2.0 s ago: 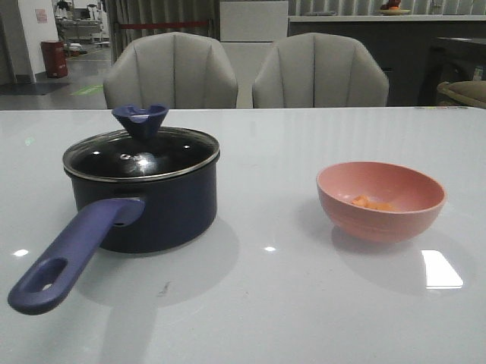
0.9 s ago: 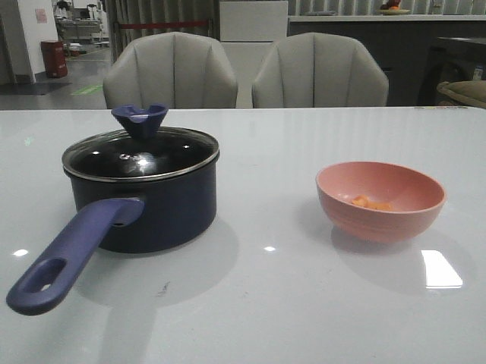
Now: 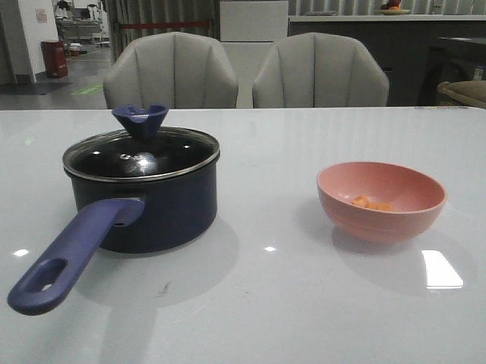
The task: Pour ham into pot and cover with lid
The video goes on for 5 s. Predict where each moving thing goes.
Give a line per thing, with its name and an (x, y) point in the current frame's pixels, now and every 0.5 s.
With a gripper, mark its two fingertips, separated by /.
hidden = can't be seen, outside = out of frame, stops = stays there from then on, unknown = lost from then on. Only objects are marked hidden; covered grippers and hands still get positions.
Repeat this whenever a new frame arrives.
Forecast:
glass lid with blue knob: (141, 150) (141, 150) (141, 150) (141, 150) (141, 150) (141, 150) (141, 150) (142, 150) (146, 135) (104, 81) (24, 76)
left gripper: outside outside outside (15, 30)/(34, 41) (89, 63)/(145, 75) (105, 91)/(171, 99) (109, 118)/(177, 121) (111, 131)/(178, 132) (116, 116)/(180, 116) (73, 59)/(131, 57) (0, 8)/(50, 6)

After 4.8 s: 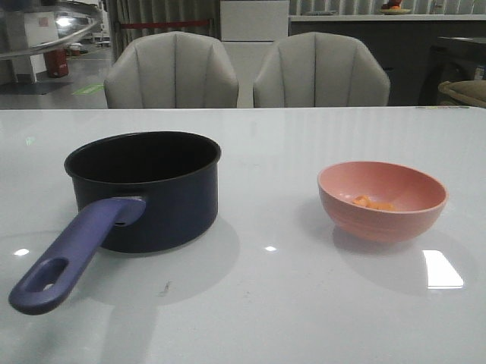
glass lid with blue knob: (32, 32) (13, 141) (6, 202) (6, 220) stops

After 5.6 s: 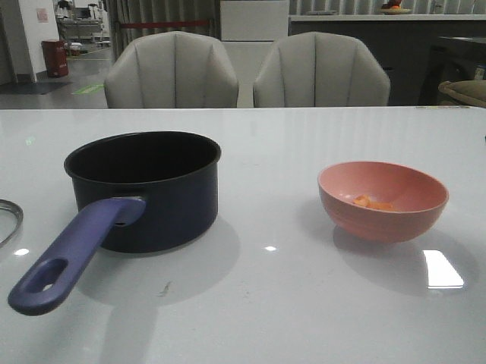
pink bowl: (381, 200) (381, 200) (373, 189) (284, 88) (191, 48) (166, 49) (153, 63) (139, 69) (140, 58) (187, 56) (305, 85)
orange ham slices: (373, 206) (373, 206) (367, 197) (277, 99) (186, 69) (174, 85) (166, 107) (159, 121) hidden hidden hidden
right gripper: outside (425, 191)/(465, 193) (407, 192)/(436, 192) (319, 89)/(344, 92) (230, 48)/(253, 54) (184, 53)/(206, 60) (169, 89)/(189, 91) (156, 110)/(176, 108) (154, 91)/(175, 91) (214, 64)/(238, 67) (332, 81)/(358, 82)

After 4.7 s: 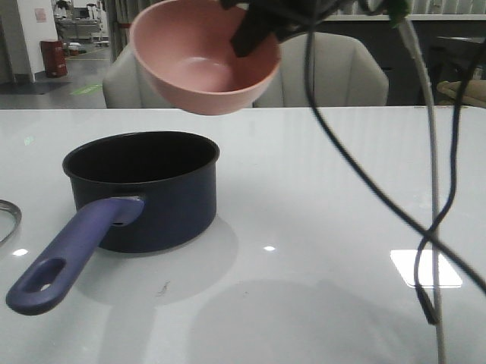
pink bowl: (205, 55) (346, 117) (381, 168) (371, 200) stops
right gripper: (238, 53)/(263, 58) (374, 113)/(400, 113) (408, 167)/(440, 166) (393, 202)/(438, 201) (424, 87)/(470, 87) (466, 23)/(484, 23) outside outside outside outside outside

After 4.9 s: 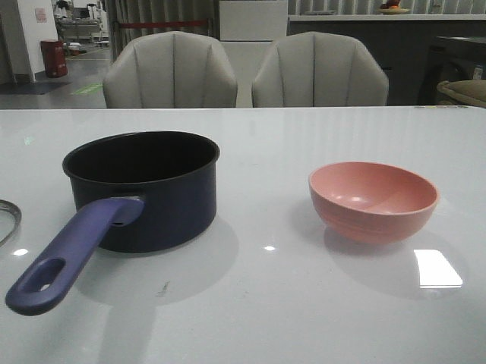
glass lid with blue knob: (6, 221) (6, 221) (6, 221) (6, 221) (6, 221) (6, 221) (6, 221) (6, 221) (7, 200) (15, 118) (95, 108)
left gripper: outside outside outside outside outside outside outside outside outside (0, 77)/(19, 80) (54, 82)/(117, 86)

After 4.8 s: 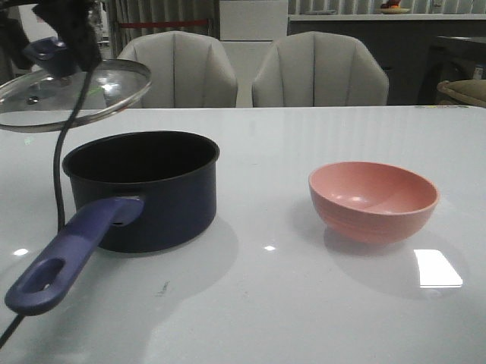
glass lid with blue knob: (70, 93) (124, 128) (131, 138) (139, 147) (142, 149) stops
left gripper: (25, 67)/(90, 69) (89, 102)/(150, 108) (99, 113)/(159, 120) (109, 124)/(167, 132) (111, 128)/(171, 135) (108, 108)/(171, 114) (88, 20)/(156, 20) outside outside outside outside

